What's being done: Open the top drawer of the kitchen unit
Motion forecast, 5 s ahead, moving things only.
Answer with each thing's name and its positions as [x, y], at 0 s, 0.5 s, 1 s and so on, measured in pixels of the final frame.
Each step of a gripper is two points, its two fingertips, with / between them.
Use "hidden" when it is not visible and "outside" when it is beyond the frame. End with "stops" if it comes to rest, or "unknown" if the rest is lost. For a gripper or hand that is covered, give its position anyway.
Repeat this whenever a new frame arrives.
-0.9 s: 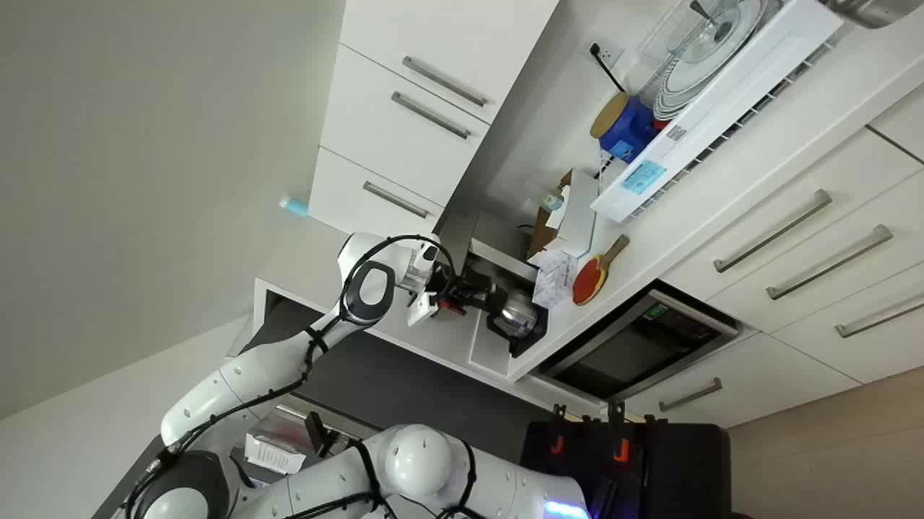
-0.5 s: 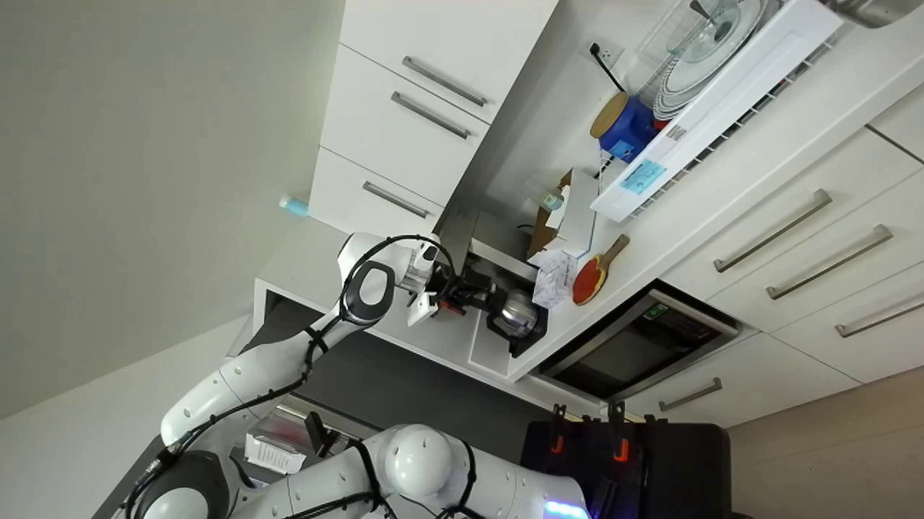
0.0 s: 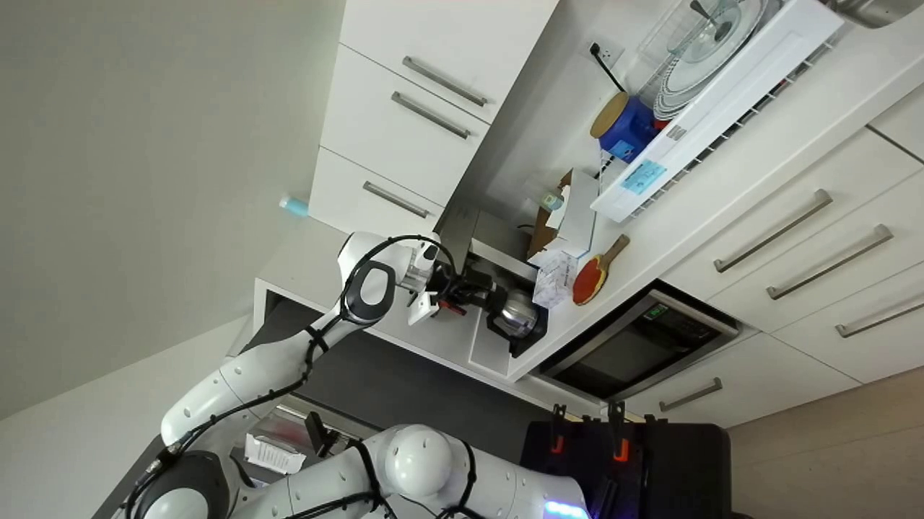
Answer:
gripper: [503, 291]/[486, 302] [542, 265]/[516, 270] [589, 256]/[554, 257] [584, 251]/[548, 248] [599, 241]/[562, 224] [653, 253]/[614, 229] [695, 269]/[656, 241] [715, 268]/[675, 238] [765, 276]/[723, 245] [784, 280]/[744, 249] [779, 275]/[741, 246]

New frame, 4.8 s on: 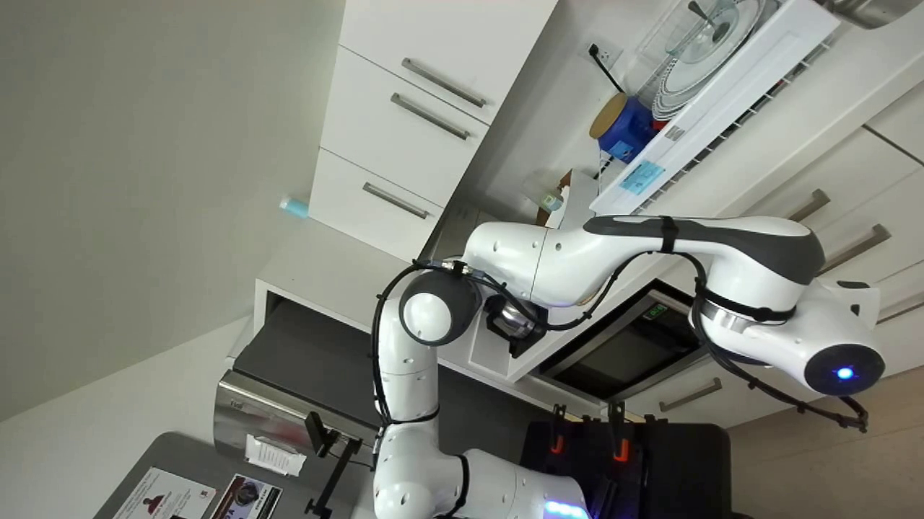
white drawer with wooden interior: [775, 222] [775, 222] [775, 222] [775, 222] [775, 222] [775, 222] [783, 230] [793, 241] [805, 257] [813, 275] [814, 280]
gripper: [782, 278]/[743, 248] [784, 273]/[749, 245] [797, 263]/[763, 236] [790, 253]/[758, 229] [778, 243]/[761, 231] [770, 237]/[764, 233] [774, 242]/[768, 238] [788, 266]/[783, 262] [814, 308]/[808, 304] [839, 349]/[832, 344] [860, 360]/[844, 348]

